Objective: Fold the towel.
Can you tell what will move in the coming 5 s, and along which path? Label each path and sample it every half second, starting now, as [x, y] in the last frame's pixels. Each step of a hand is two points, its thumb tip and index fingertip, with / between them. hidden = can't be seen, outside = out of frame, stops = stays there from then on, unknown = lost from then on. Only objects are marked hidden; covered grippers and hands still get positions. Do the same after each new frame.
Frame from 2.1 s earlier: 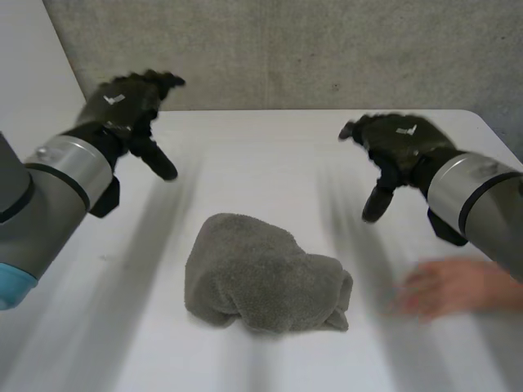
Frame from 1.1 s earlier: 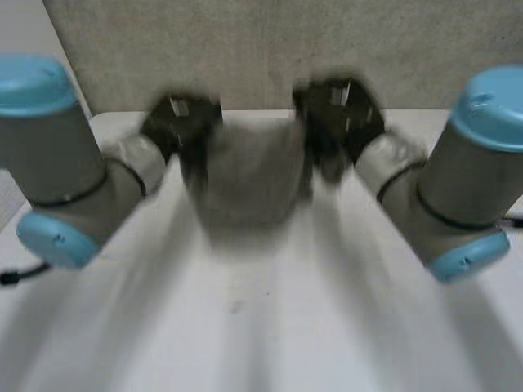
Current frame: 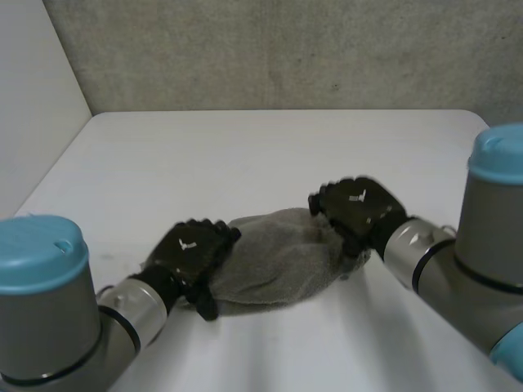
gray towel: [266, 265] [266, 265] [266, 265] [270, 257] [246, 114] [248, 140] [262, 229] [264, 238] stops
left robot hand: [211, 316]/[238, 235] [199, 251]/[223, 184] [181, 292]/[203, 229] [175, 279]/[191, 245] [141, 153]/[147, 128] [139, 175]/[145, 151] [145, 238]/[158, 192] [176, 234]/[199, 165] [237, 237]/[266, 182] [248, 243]/[271, 211] [247, 229]/[265, 207]
right robot hand: [346, 266]/[314, 213] [314, 212]/[293, 167] [308, 246]/[290, 209] [310, 218]/[295, 192] [339, 117]/[324, 91] [349, 178]/[326, 145] [354, 260]/[327, 206] [382, 272]/[353, 200] [410, 286]/[374, 222] [412, 287]/[378, 237] [401, 278]/[369, 240]

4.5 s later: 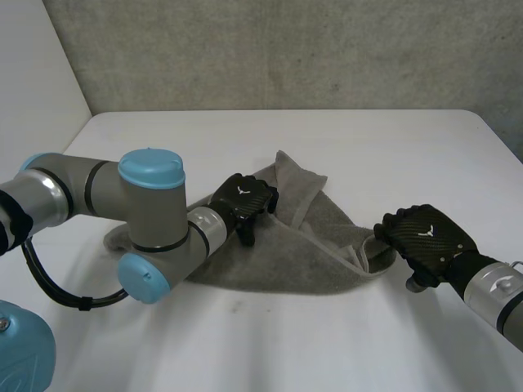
gray towel: [264, 238] [264, 238] [264, 238] [264, 238] [264, 238] [264, 238] [264, 238] [261, 231] [256, 228] [255, 217] [284, 234]
left robot hand: [248, 243]/[271, 211] [247, 229]/[265, 207] [240, 210]/[259, 185] [232, 221]/[263, 165] [240, 235]/[265, 195] [244, 236]/[264, 207] [245, 229]/[263, 207] [236, 193]/[253, 176] [230, 191]/[248, 173] [214, 178]/[231, 159] [154, 204]/[173, 181]
right robot hand: [412, 287]/[378, 237] [401, 278]/[369, 240] [397, 254]/[370, 226] [399, 234]/[378, 205] [397, 272]/[375, 246] [402, 288]/[376, 268] [408, 282]/[377, 267] [393, 276]/[377, 260] [384, 279]/[369, 251] [400, 212]/[384, 190] [425, 198]/[395, 176]

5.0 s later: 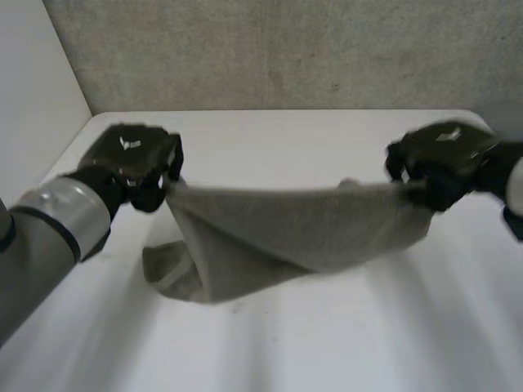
gray towel: [284, 234] [258, 113] [274, 173] [275, 185] [270, 183] [257, 176] [265, 176] [275, 145] [263, 64] [254, 105] [261, 188]
left robot hand: [154, 204]/[173, 181] [143, 12]/[158, 2] [151, 189]/[161, 170] [143, 210]/[153, 188] [138, 183]/[150, 159] [114, 159]/[124, 136] [116, 188]/[127, 164] [34, 72]/[45, 42] outside [103, 156]/[113, 136] [104, 219]/[117, 200]
right robot hand: [425, 198]/[395, 176] [376, 47]/[363, 21] [345, 209]/[321, 178] [347, 246]/[325, 201] [348, 257]/[329, 198] [364, 222]/[359, 203] [398, 194]/[389, 176] [487, 101]/[463, 69] [465, 42]/[452, 26] [413, 115]/[398, 95] [415, 223]/[393, 195]

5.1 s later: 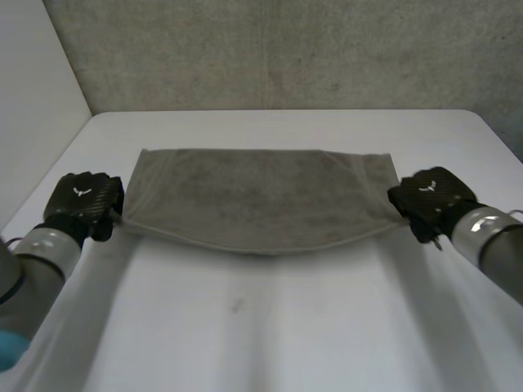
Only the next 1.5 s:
gray towel: [263, 198] [279, 231] [279, 224] [279, 220]
left robot hand: [105, 235]/[119, 216] [105, 225]/[123, 200] [133, 205]/[151, 159] [150, 194]/[168, 134]
right robot hand: [421, 237]/[398, 208] [449, 226]/[419, 194] [424, 192]/[400, 147] [409, 171]/[389, 118]

